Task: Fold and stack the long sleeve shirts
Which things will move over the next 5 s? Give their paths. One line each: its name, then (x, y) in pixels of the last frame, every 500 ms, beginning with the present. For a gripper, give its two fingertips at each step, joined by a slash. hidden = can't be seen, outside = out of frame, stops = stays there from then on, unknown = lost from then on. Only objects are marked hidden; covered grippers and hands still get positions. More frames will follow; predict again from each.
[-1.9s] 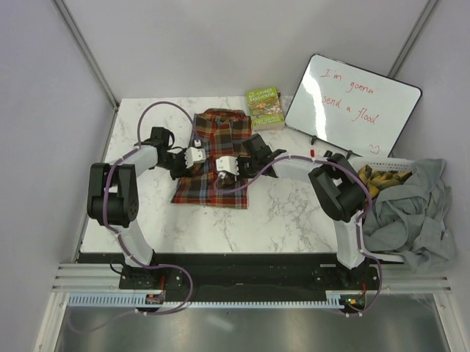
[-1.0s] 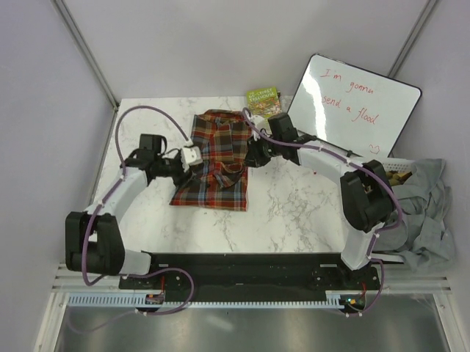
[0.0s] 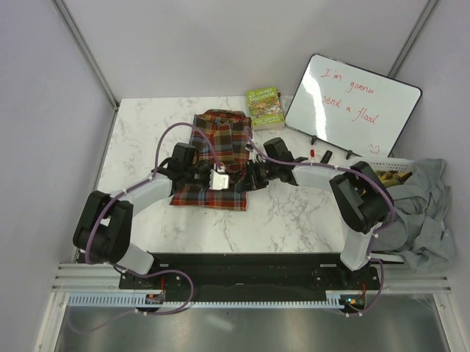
robot's left gripper: (225, 179)/(225, 180) (218, 150)/(221, 158) (192, 143)/(199, 155) (193, 159)/(199, 170) (187, 147)/(191, 153) (195, 155)/(204, 165) (207, 203)/(212, 194) (199, 201)/(206, 197) (191, 187)/(200, 187) (183, 205)/(191, 204) (191, 173)/(198, 175)
robot's right gripper: (239, 191)/(240, 191) (241, 199)/(242, 199) (228, 174)/(229, 174) (224, 176)/(225, 176) (223, 177)/(224, 177) (220, 176)/(224, 173) (218, 205)/(223, 208) (230, 207)/(236, 208) (218, 212)/(223, 211) (228, 216)/(233, 216) (212, 175)/(215, 174)

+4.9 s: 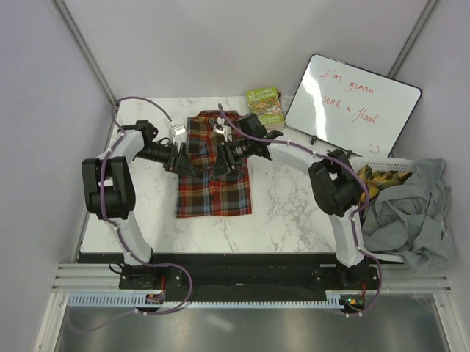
red plaid shirt: (215, 164) (215, 164) (216, 164) (216, 164) (216, 164) (219, 185) (221, 198) (221, 194) (218, 212) (216, 224) (216, 223)
robot's left gripper: (191, 174)/(198, 176) (191, 174)/(199, 170) (187, 173)/(196, 196) (206, 203)/(205, 224) (207, 209)/(207, 209) (204, 225)/(204, 225) (206, 226)/(206, 226) (216, 183)/(216, 183) (210, 215)/(210, 215) (208, 223)/(208, 223) (208, 223)/(208, 223)
robot's right gripper: (212, 178)/(215, 177) (222, 176)/(226, 176) (219, 173)/(223, 173) (209, 177)/(212, 176) (211, 181)/(213, 180) (213, 208)/(216, 206) (224, 170)/(227, 168) (224, 179)/(227, 177) (221, 206)/(223, 204) (214, 170)/(216, 168) (218, 183)/(220, 182)

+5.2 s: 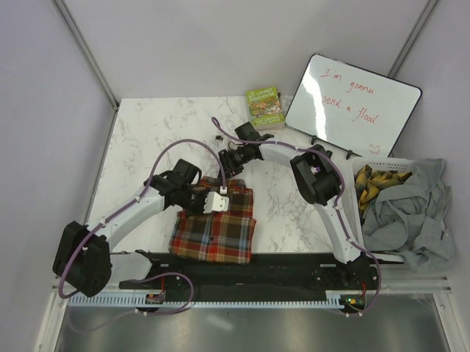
red plaid shirt: (216, 222) (216, 211) (216, 201) (211, 208) (210, 211) (211, 208) (211, 208) (210, 207) (209, 206) (211, 205) (219, 199)
robot's left gripper: (209, 213)/(209, 213) (212, 181)/(212, 181) (215, 168)/(215, 168) (213, 175)/(213, 175) (214, 181)/(214, 181) (201, 155)/(204, 168) (196, 158)/(202, 170) (194, 169)/(194, 169) (189, 169)/(189, 169) (190, 172)/(190, 172) (198, 171)/(198, 171)
robot's right gripper: (218, 183)/(220, 182) (218, 183)/(220, 182) (219, 184)/(220, 183) (219, 184)/(221, 183) (224, 186)/(226, 184) (245, 153)/(253, 150) (245, 191)/(253, 187) (245, 181)/(245, 181) (246, 174)/(255, 171) (241, 189)/(248, 188) (254, 172)/(254, 172)

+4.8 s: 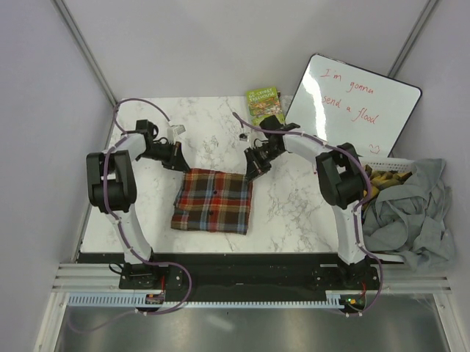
red plaid shirt: (214, 201) (227, 195) (226, 187) (222, 183) (222, 183) (222, 185) stops
robot's left gripper: (191, 171)/(191, 171) (201, 170)/(201, 170) (197, 159)/(197, 159) (179, 151)/(189, 151) (210, 202)/(216, 198) (211, 210)/(218, 201) (207, 186)/(212, 184) (205, 164)/(212, 158) (209, 193)/(217, 185) (176, 164)/(187, 159) (180, 171)/(188, 176)
robot's right gripper: (247, 182)/(247, 182) (258, 170)/(258, 170) (255, 167)/(256, 167) (252, 156)/(263, 152) (219, 188)/(227, 188) (226, 203)/(234, 208) (229, 184)/(237, 186) (230, 162)/(237, 165) (216, 161)/(224, 155) (210, 173)/(218, 159) (237, 195)/(243, 186)

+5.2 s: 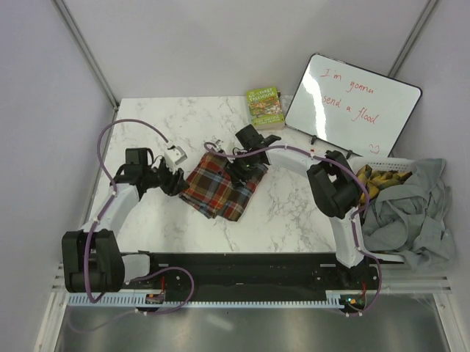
red plaid shirt: (222, 185) (225, 182) (225, 179) (214, 185) (205, 190) (206, 188) stops
robot's left gripper: (184, 179)/(190, 186) (202, 193)/(202, 204) (202, 190)/(202, 199) (182, 160)/(188, 173) (209, 180)/(215, 196) (223, 201)/(230, 219) (227, 203)/(227, 203) stops
robot's right gripper: (234, 187)/(238, 179) (238, 166)/(242, 158) (249, 162)/(254, 159) (229, 203)/(233, 201) (245, 189)/(250, 189) (245, 193)/(248, 194) (246, 194)/(248, 196) (239, 204)/(239, 204) (232, 205)/(234, 207) (230, 205)/(232, 206) (229, 206)/(229, 206)

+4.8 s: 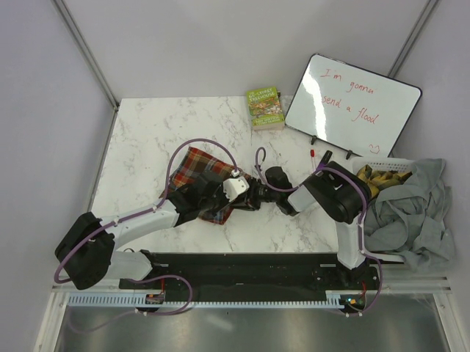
red plaid shirt: (206, 186) (206, 186) (208, 186) (209, 186) (215, 188) (218, 195) (216, 196) (214, 195) (215, 194) (213, 192) (172, 130)
robot's left gripper: (226, 200)/(226, 200) (224, 200)/(224, 200) (221, 200)/(221, 200) (205, 185)/(216, 197) (198, 196)/(204, 201) (203, 193)/(211, 205) (188, 162)/(198, 165) (192, 176)/(201, 175) (198, 181)/(202, 179) (199, 174)/(199, 174) (172, 117)/(172, 117)
robot's right gripper: (228, 204)/(231, 206) (230, 204)/(230, 204) (236, 208)/(236, 208) (240, 198)/(240, 198) (248, 195)/(248, 195) (250, 186)/(250, 186) (243, 177)/(243, 177) (238, 172)/(238, 172) (238, 172)/(238, 172) (239, 172)/(242, 162) (255, 150)/(268, 135)

